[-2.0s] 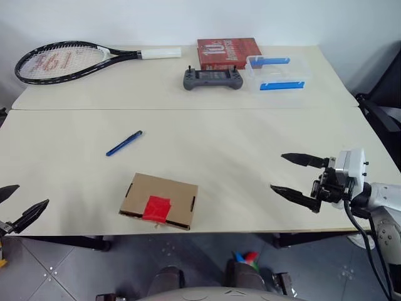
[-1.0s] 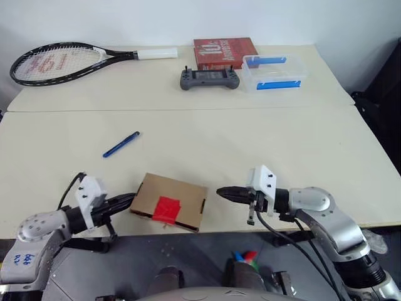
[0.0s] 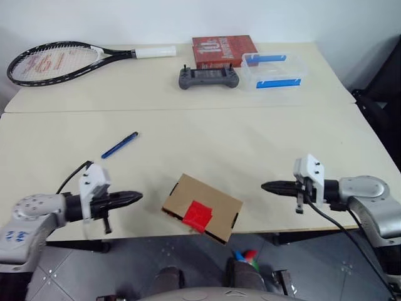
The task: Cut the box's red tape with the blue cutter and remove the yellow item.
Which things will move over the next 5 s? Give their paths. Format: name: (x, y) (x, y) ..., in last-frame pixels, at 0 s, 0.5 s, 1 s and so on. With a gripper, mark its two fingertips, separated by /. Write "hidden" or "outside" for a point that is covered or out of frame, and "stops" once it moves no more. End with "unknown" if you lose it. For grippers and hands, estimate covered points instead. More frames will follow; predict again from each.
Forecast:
cardboard box with red tape: (202, 208) (208, 204) (204, 174) (208, 174) (215, 173) (220, 174) (214, 172) (230, 168) (230, 166) (232, 167) (234, 167)
left gripper: (142, 194)/(142, 196) (177, 209)/(177, 211) (182, 194)/(182, 196) (169, 151)/(169, 153) (176, 176)/(176, 178) (161, 152)/(161, 154) (191, 171)/(191, 173) (206, 175)/(207, 178) (165, 160)/(171, 166) (80, 176)/(97, 182) (65, 160)/(86, 173)
right gripper: (261, 185)/(261, 187) (243, 213)/(243, 215) (241, 170)/(241, 172) (246, 182)/(246, 184) (247, 168)/(247, 170) (262, 174)/(262, 175) (237, 170)/(237, 172) (246, 149)/(246, 152) (257, 145)/(255, 153) (273, 147)/(267, 173) (279, 155)/(271, 195)

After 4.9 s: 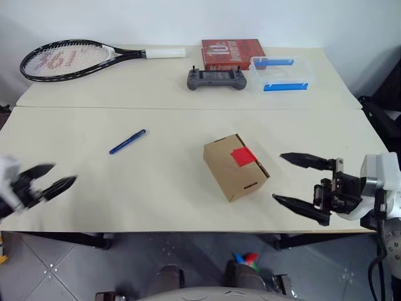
cardboard box with red tape: (236, 167) (226, 167) (226, 167) (226, 167) (229, 167) stops
blue cutter: (128, 142) (115, 147) (115, 147) (130, 156) (165, 189) (193, 214) (203, 217) stops
left gripper: (55, 164)/(77, 177) (105, 144)/(121, 159) (112, 150)/(116, 156) (125, 157)/(127, 162) (158, 187)/(159, 193) (184, 210)/(185, 217) (193, 214)/(194, 221) stops
right gripper: (280, 156)/(273, 196) (276, 151)/(266, 191) (276, 150)/(263, 189) (270, 151)/(259, 193) (252, 185)/(247, 223) (229, 210)/(229, 226) (214, 216)/(215, 219) (207, 215)/(208, 219) (216, 212)/(217, 215) (212, 211)/(212, 213) (202, 208)/(203, 211)

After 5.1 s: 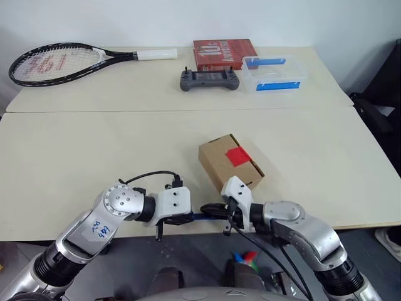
blue cutter: (206, 216) (207, 216) (209, 210) (210, 202) (219, 195) (223, 194) (224, 194) (234, 216) (315, 187) (289, 134) (268, 131)
left gripper: (193, 213)/(194, 219) (196, 213)/(197, 219) (193, 207)/(194, 213) (198, 197)/(198, 203) (205, 188)/(205, 195) (209, 187)/(209, 194) (210, 187)/(210, 193) (168, 165)/(174, 182) (182, 174)/(182, 176) (230, 156)/(230, 158) (230, 154)/(230, 157)
right gripper: (200, 208)/(201, 210) (198, 209)/(199, 212) (220, 203)/(219, 211) (228, 199)/(225, 207) (221, 194)/(220, 198) (217, 192)/(216, 196) (214, 192)/(214, 195) (251, 214)/(244, 221) (328, 191)/(325, 195) (295, 136)/(293, 140) (274, 132)/(273, 135)

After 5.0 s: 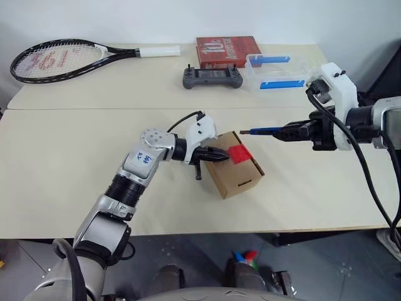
blue cutter: (268, 131) (264, 137) (266, 125) (261, 139) (260, 144) (261, 147) (262, 150) (264, 152) (267, 155) (274, 162) (268, 162)
left gripper: (230, 154)/(230, 157) (231, 154)/(231, 157) (232, 156)/(232, 158) (232, 157)/(232, 160) (232, 158)/(232, 161) (234, 159)/(234, 162) (235, 160)/(235, 163) (236, 161)/(236, 163) stops
right gripper: (274, 132)/(273, 135) (269, 138)/(268, 141) (272, 126)/(271, 129) (266, 140)/(266, 143) (265, 145)/(264, 148) (266, 152)/(266, 155) (268, 157)/(267, 159) (269, 162)/(269, 164) (273, 167)/(273, 169) (279, 177)/(279, 179) (273, 179)/(273, 182)

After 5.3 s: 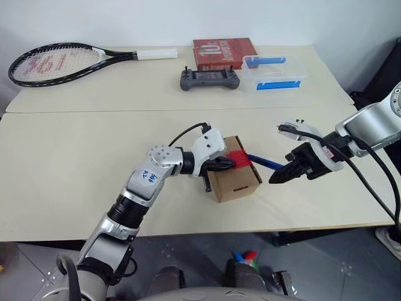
blue cutter: (264, 162) (266, 162) (270, 164) (274, 171) (274, 171) (269, 165) (268, 163) (267, 156) (263, 138) (241, 132) (245, 120)
left gripper: (236, 163)/(236, 166) (237, 163)/(237, 166) (237, 164)/(237, 167) (237, 164)/(237, 167) (236, 164)/(236, 167) (236, 164)/(236, 167) (235, 164)/(235, 167) (234, 164)/(234, 167) (208, 169)/(208, 171) (204, 178)/(204, 180) (206, 180)/(206, 181)
right gripper: (269, 181)/(269, 183) (272, 180)/(271, 182) (276, 184)/(276, 186) (282, 194)/(281, 197) (280, 196)/(280, 199) (274, 190)/(274, 193) (273, 187)/(273, 189) (270, 179)/(270, 182) (260, 160)/(260, 162) (242, 149)/(242, 151) (244, 140)/(244, 142)

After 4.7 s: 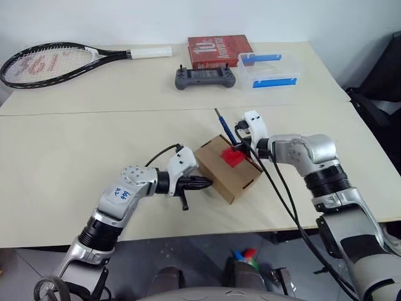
blue cutter: (227, 130) (255, 121) (272, 143) (279, 157) (277, 158) (276, 160) (279, 165) (291, 163) (317, 137) (317, 151) (314, 159)
left gripper: (212, 182)/(212, 184) (208, 174)/(208, 176) (226, 157)/(226, 160) (230, 157)/(230, 159) (232, 158)/(232, 160) (235, 158)/(235, 160) (236, 159)/(236, 161) (234, 159)/(234, 161) (215, 160)/(215, 162) (180, 165)/(180, 167) (190, 182)/(190, 184)
right gripper: (232, 146)/(232, 149) (253, 142)/(253, 144) (277, 165)/(277, 167) (289, 178)/(290, 180) (290, 179)/(291, 182) (291, 181)/(292, 183) (296, 184)/(297, 187) (304, 182)/(305, 185) (314, 159)/(313, 162) (306, 162)/(305, 166) (277, 158)/(273, 164)

